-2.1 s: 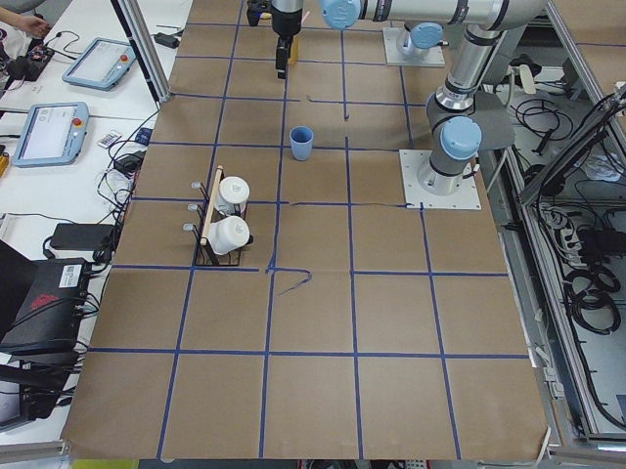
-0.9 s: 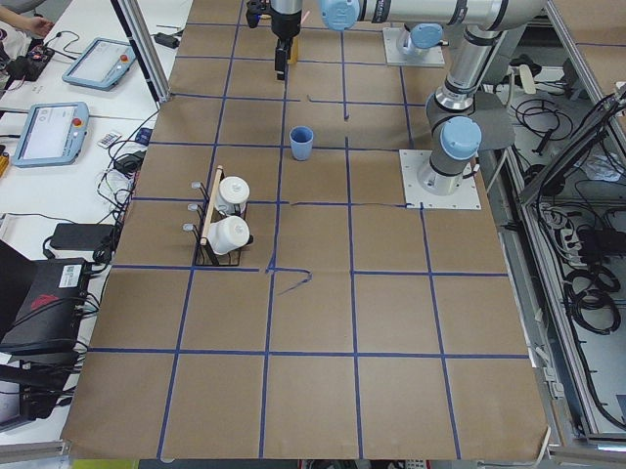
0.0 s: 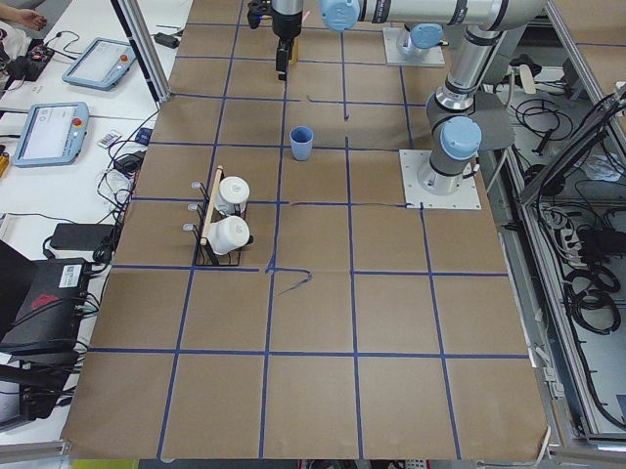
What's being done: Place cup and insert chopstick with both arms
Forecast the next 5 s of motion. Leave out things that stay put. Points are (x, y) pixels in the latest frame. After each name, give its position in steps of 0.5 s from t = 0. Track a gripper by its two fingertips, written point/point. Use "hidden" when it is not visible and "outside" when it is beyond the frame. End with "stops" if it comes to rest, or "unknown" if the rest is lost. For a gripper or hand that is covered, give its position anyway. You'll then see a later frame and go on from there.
light blue cup: (301, 143) (301, 143) (301, 143) (301, 143) (301, 143) (301, 143) (297, 130) (291, 115) (286, 101) (281, 90) (280, 86)
robot's left gripper: (283, 82)/(288, 63) (285, 87)/(290, 68) (294, 118)/(302, 98) (299, 140)/(304, 119) (300, 155)/(302, 137) (302, 160)/(303, 145) (300, 153)/(300, 152) (290, 127)/(290, 126) (287, 107)/(287, 106) (283, 96)/(283, 95) (283, 92)/(283, 91)
robot's right gripper: outside outside outside (298, 5)/outside (292, 18)/(299, 7) (296, 22)/(305, 10) (299, 23)/(305, 15) (301, 24)/(306, 18) stops

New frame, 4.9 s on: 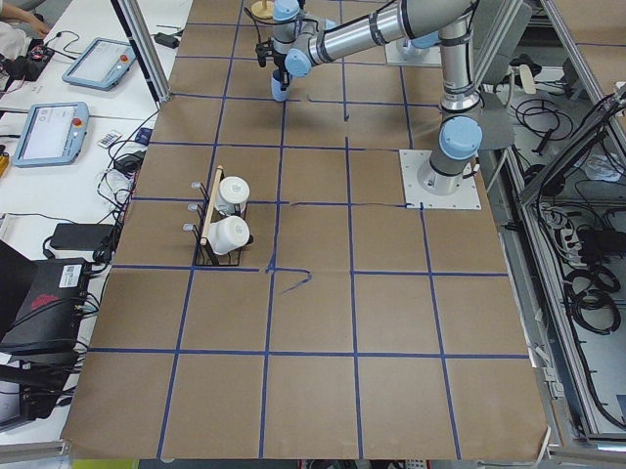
pink chopstick: hidden hidden hidden hidden hidden hidden hidden hidden (276, 56) (281, 61) (285, 66)
robot's left gripper: (283, 92)/(283, 91) (283, 93)/(283, 91) (283, 94)/(281, 84) (278, 92)/(277, 75) (271, 94)/(272, 75) (261, 84)/(263, 65) (270, 77)/(274, 58) (282, 76)/(286, 58) stops
robot's right gripper: (303, 24)/(305, 21) (302, 22)/(303, 21) (299, 12)/(300, 11) (298, 2)/(299, 1) outside outside outside (277, 25)/(279, 24) (281, 36)/(283, 36) (283, 39)/(285, 38) (284, 42)/(286, 41)

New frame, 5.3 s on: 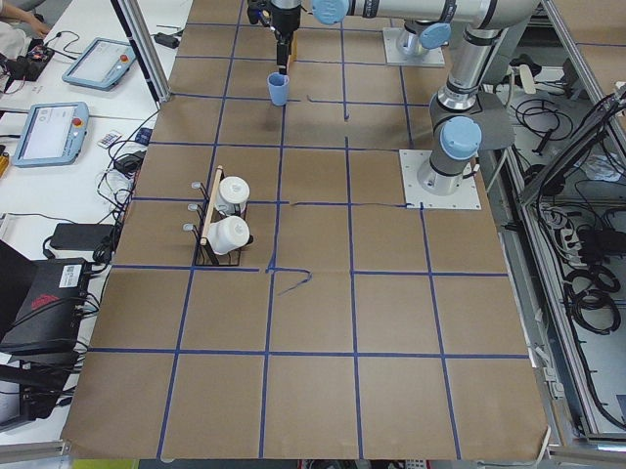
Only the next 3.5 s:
pink chopstick: (288, 68) (285, 79) stops
robot's right gripper: (281, 42)/(289, 40) (268, 28)/(291, 23) (274, 7)/(292, 1) outside outside outside stops

